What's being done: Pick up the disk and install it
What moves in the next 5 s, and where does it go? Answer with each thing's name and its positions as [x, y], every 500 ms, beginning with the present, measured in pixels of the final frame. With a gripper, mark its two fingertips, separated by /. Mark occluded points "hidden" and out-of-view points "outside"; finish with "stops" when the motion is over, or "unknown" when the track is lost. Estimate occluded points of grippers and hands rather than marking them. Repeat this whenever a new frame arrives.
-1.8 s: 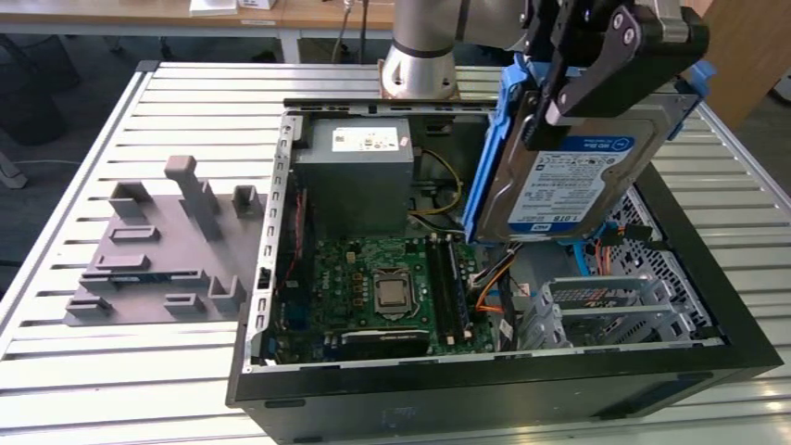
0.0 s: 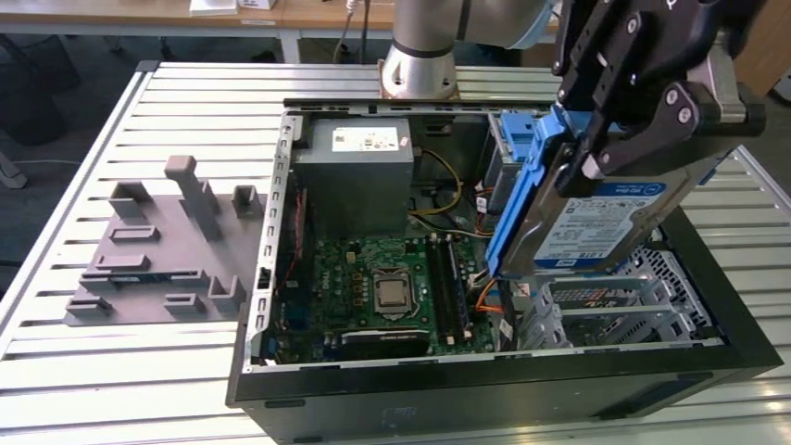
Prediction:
hard disk in blue caddy: [596, 200] [606, 206] [616, 212] [626, 218] [636, 223] [643, 224] [650, 225] [653, 226] [655, 228] stops
gripper: [554, 159]/[566, 191] [565, 171]/[579, 204] [580, 177]/[594, 209] [591, 180]/[606, 213] [601, 185]/[616, 217] [611, 187]/[627, 219] [616, 189]/[632, 220] [618, 190]/[634, 222] [622, 193]/[638, 224] [626, 195]/[642, 226] [628, 196]/[644, 227]

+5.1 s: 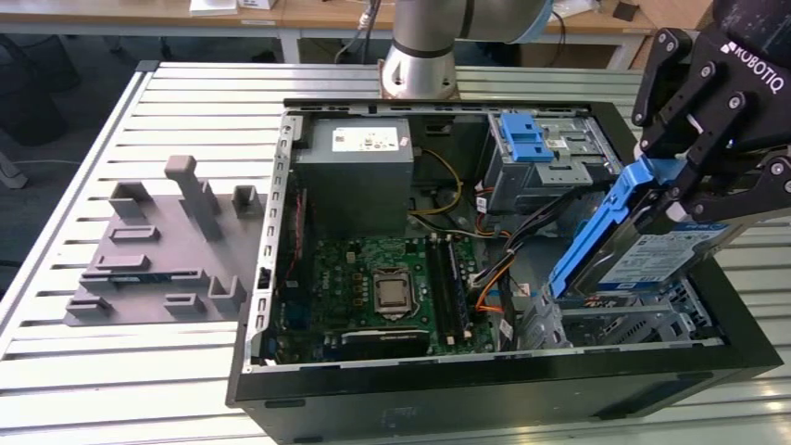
hard disk in blue caddy: [661, 231] [662, 233] [663, 234] [663, 235] [661, 238] [660, 240] [658, 243] [656, 245] [653, 248] [650, 251] [645, 256]
gripper: [629, 196]/[645, 226] [632, 196]/[648, 227] [632, 199]/[648, 229] [630, 201]/[646, 232] [629, 205]/[645, 235] [628, 209]/[644, 239] [627, 211]/[643, 242] [625, 215]/[641, 245] [622, 219]/[638, 250] [619, 225]/[634, 255] [616, 230]/[630, 260]

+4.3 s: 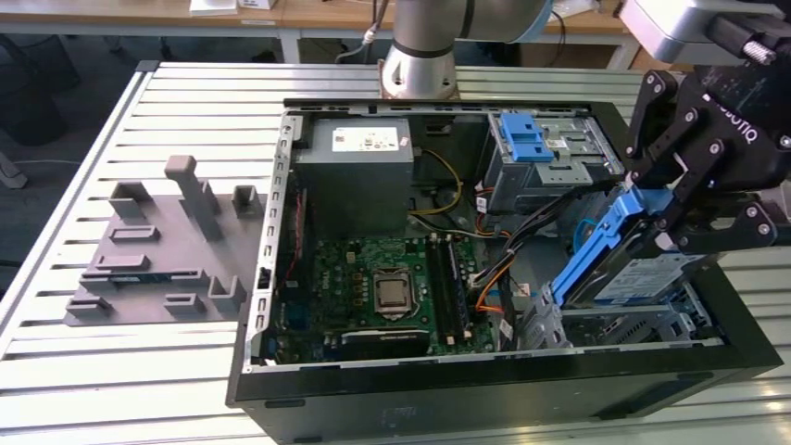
hard disk in blue caddy: [651, 250] [647, 254] [643, 258] [638, 263] [634, 267] [631, 270] [629, 272] [626, 275] [622, 278] [614, 287] [605, 298]
gripper: [621, 222]/[636, 253] [617, 228]/[632, 258] [614, 232]/[628, 262] [611, 236]/[625, 266] [607, 241]/[621, 270] [605, 244]/[618, 274] [603, 246]/[616, 276] [601, 249]/[614, 278] [598, 252]/[611, 281] [596, 250]/[611, 287] [595, 251]/[610, 288]

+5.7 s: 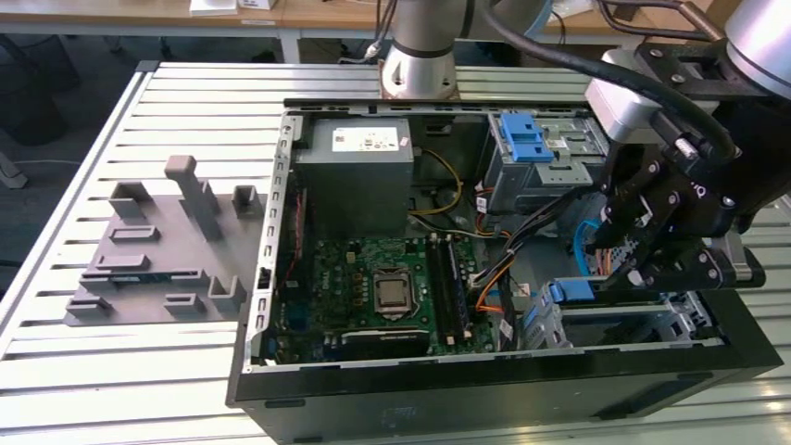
gripper: [597, 247]/[613, 284] [597, 248]/[613, 284] [600, 262]/[606, 275] [600, 270]/[601, 271] [599, 272]/[600, 273] [600, 273]/[600, 273] [602, 273]/[602, 273] [609, 273]/[610, 273] [619, 272]/[620, 273] [630, 272]/[631, 272] [641, 271]/[642, 272]

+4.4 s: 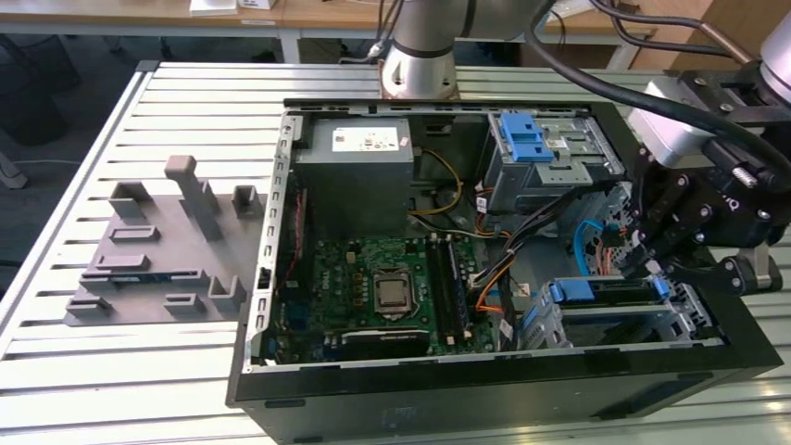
gripper: [628, 272]/[628, 272] [639, 271]/[640, 272] [649, 271]/[650, 271] [653, 269]/[653, 270] [657, 262]/[658, 262] [661, 253]/[661, 254] [660, 249]/[661, 250] [661, 244]/[661, 245] [657, 243]/[657, 243] stops

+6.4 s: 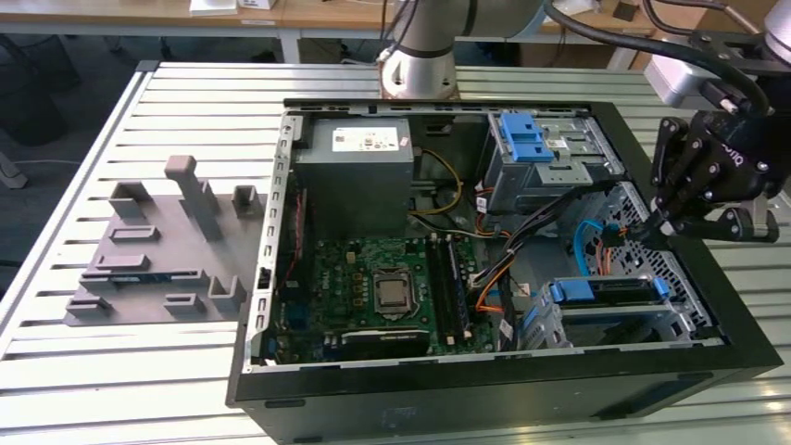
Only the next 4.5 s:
gripper: [646, 239]/[647, 239] [643, 231]/[643, 232] [641, 228]/[641, 229] [639, 225]/[640, 226] [637, 223]/[640, 229] [634, 220]/[639, 233] [633, 222]/[638, 234] stops

